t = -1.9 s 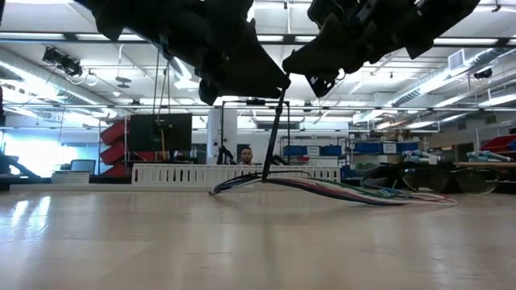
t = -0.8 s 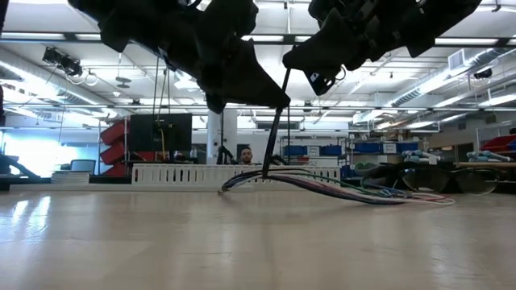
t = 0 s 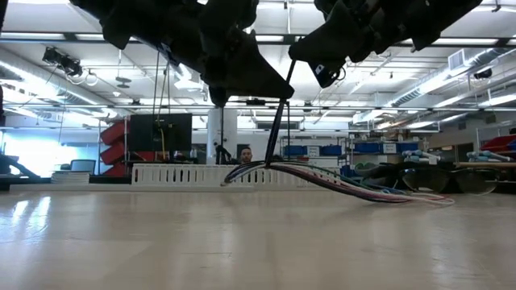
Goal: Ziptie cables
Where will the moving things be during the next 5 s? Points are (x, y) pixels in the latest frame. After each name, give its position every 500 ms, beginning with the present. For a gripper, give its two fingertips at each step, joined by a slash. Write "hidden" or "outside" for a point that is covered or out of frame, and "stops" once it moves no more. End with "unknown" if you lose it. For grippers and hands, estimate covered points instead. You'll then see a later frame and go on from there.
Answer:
multicolored wire bundle: (332, 181) (332, 179) (332, 181) (331, 180) (337, 182) (335, 186) (334, 191) (332, 195) (331, 191) stops
black zip tie: (278, 118) (281, 113) (277, 108) (278, 106) (281, 103) (286, 110) (291, 116) (295, 122) (295, 115) (297, 114) (298, 111)
robot's left gripper: (291, 101)/(291, 101) (290, 102)/(290, 102) (284, 115)/(284, 115) (285, 112)/(286, 110) (286, 126)/(288, 124) (287, 125)/(288, 123) (288, 119)/(289, 118) (257, 140)/(256, 141) (244, 159)/(242, 162) (252, 152)/(246, 160) (241, 163)/(231, 171)
robot's right gripper: (290, 44)/(290, 44) (285, 37)/(285, 37) (283, 33)/(283, 33) (291, 22)/(291, 22) (294, 16)/(294, 16) outside (310, 5)/(310, 5) (318, 28)/(318, 28) (319, 15)/(319, 15) (322, 12)/(322, 12) (322, 9)/(322, 9)

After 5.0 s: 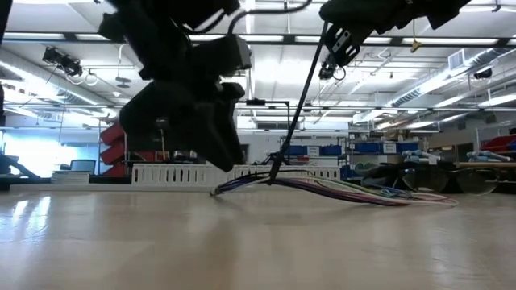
multicolored wire bundle: (331, 189) (329, 188) (323, 191) (304, 191) (283, 192) (272, 193) (262, 186) (257, 188) (261, 191) (265, 193) (268, 195)
black zip tie: (298, 111) (299, 110) (303, 125) (301, 135) (306, 143) (324, 151) (324, 134) (346, 135) (348, 136) stops
robot's left gripper: (241, 163)/(231, 171) (236, 193)/(226, 201) (226, 198)/(225, 199) (201, 202)/(200, 202) (164, 201)/(163, 201) (150, 203)/(150, 203) (132, 206)/(132, 206) (129, 207)/(129, 208) (149, 201)/(136, 207) (226, 101)/(213, 95) (317, 64)/(328, 63)
robot's right gripper: (322, 9)/(322, 9) (323, 4)/(323, 4) (323, 7)/(323, 7) (330, 39)/(330, 39) (331, 44)/(331, 44) (347, 65)/(347, 65) (363, 37)/(363, 37) (382, 39)/(382, 39) (383, 39)/(383, 39) (380, 40)/(380, 40) (362, 25)/(362, 25)

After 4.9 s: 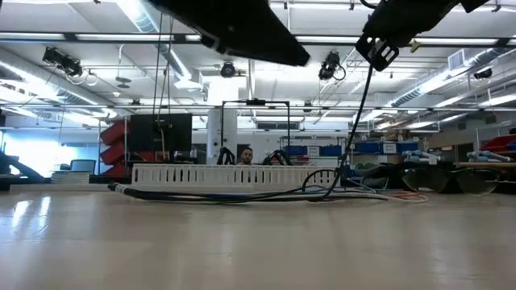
multicolored wire bundle: (268, 195) (268, 195) (268, 194) (268, 194) (268, 193) (268, 192) (268, 188) (270, 179) (271, 176) stops
black zip tie: (351, 139) (350, 135) (347, 131) (344, 126) (341, 124) (338, 123) (335, 121) (342, 107) (343, 104) (343, 103) (342, 97)
robot's left gripper: (300, 61)/(308, 60) (333, 106)/(347, 112) (345, 99)/(361, 99) (342, 108)/(357, 108) (345, 110)/(353, 111) (346, 116)/(348, 116) (343, 124)/(344, 124) (342, 125)/(343, 125) (343, 125)/(344, 125) (339, 132)/(340, 133) (333, 143)/(334, 143)
robot's right gripper: (367, 27)/(367, 27) (363, 24)/(363, 24) (359, 27)/(358, 27) (355, 20)/(355, 20) (352, 17)/(352, 17) (352, 17)/(352, 17) (353, 13)/(353, 13) (360, 6)/(360, 6) (360, 3)/(360, 3) (361, 2)/(361, 2) outside

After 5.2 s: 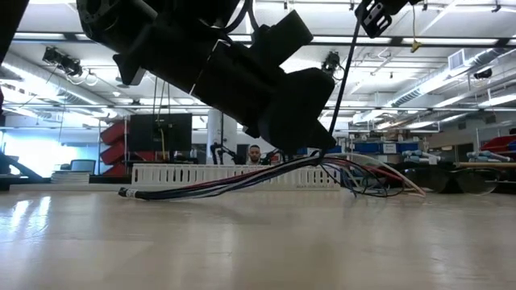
multicolored wire bundle: (274, 174) (275, 175) (275, 178) (276, 180) (276, 183) (282, 193) (284, 196) (283, 196) (282, 196) (290, 196) (279, 195)
black zip tie: (341, 93) (340, 87) (340, 85) (340, 88) (357, 106) (371, 130) (366, 127) (369, 127) (371, 127) (370, 126) (338, 116)
robot's left gripper: (332, 144)/(333, 145) (329, 149)/(330, 150) (326, 161)/(327, 161) (325, 165)/(325, 165) (333, 147)/(338, 149) (298, 104)/(306, 108) (287, 146)/(292, 147) (258, 187)/(258, 187) (243, 217)/(243, 220) (246, 213)/(246, 213) (240, 199)/(240, 199)
robot's right gripper: outside outside outside outside outside (355, 40)/(355, 40) (350, 27)/(350, 27) (352, 26)/(352, 26) (353, 26)/(353, 26) (349, 27)/(349, 27) (333, 8)/(329, 17)

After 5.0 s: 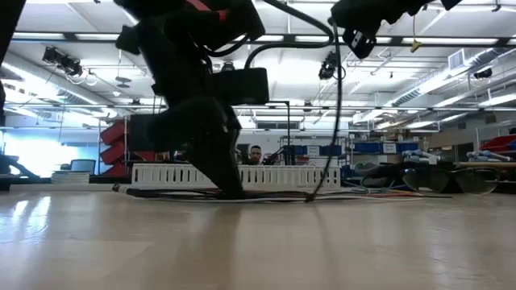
multicolored wire bundle: (279, 195) (272, 146) (268, 113) (269, 112) (270, 111) (274, 110) (276, 109) (277, 107) (276, 106) (272, 113) (272, 127)
black zip tie: (338, 116) (314, 81) (300, 93) (284, 88) (268, 83) (269, 88) (271, 83) (270, 96) (269, 117) (269, 149) (287, 163)
robot's left gripper: (240, 199)/(240, 199) (224, 126)/(224, 126) (231, 89)/(231, 89) (235, 85)/(235, 85) (237, 79)/(237, 79) (239, 79)/(239, 79) (245, 77)/(245, 77) (249, 69)/(249, 69) (243, 74)/(243, 74) (234, 100)/(234, 100) (230, 130)/(230, 130)
robot's right gripper: (333, 8)/(329, 17) outside/(340, 12) outside/(350, 1) (312, 112)/(312, 110) (284, 112)/(285, 112) (291, 103)/(291, 103) (287, 97)/(287, 97) (276, 118)/(276, 118) (284, 129)/(284, 128) (294, 124)/(294, 124) (294, 126)/(294, 126)

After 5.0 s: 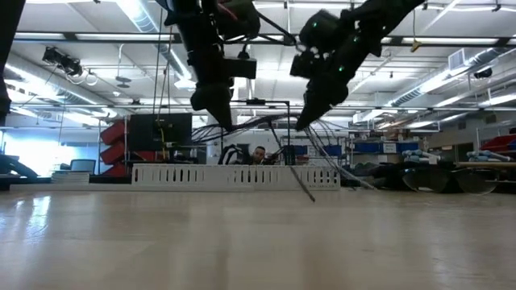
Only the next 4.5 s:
multicolored wire bundle: (272, 127) (272, 139) (271, 137) (274, 136) (279, 145) (257, 151) (246, 156) stops
black zip tie: (287, 163) (273, 168) (288, 171) (303, 170) (310, 175) (290, 181) (271, 184) (259, 183) (258, 182) (262, 182)
robot's left gripper: (230, 130)/(230, 130) (232, 129)/(232, 129) (236, 128)/(236, 128) (240, 130)/(240, 130) (243, 140)/(243, 140) (221, 145)/(221, 145) (212, 149)/(212, 149) (203, 148)/(203, 148) (202, 157)/(202, 157) (202, 152)/(203, 155)
robot's right gripper: (294, 126)/(294, 126) (292, 157)/(292, 157) (308, 156)/(308, 156) (312, 145)/(312, 145) (315, 158)/(315, 158) (291, 156)/(291, 156) (285, 162)/(285, 162) (281, 163)/(281, 163) stops

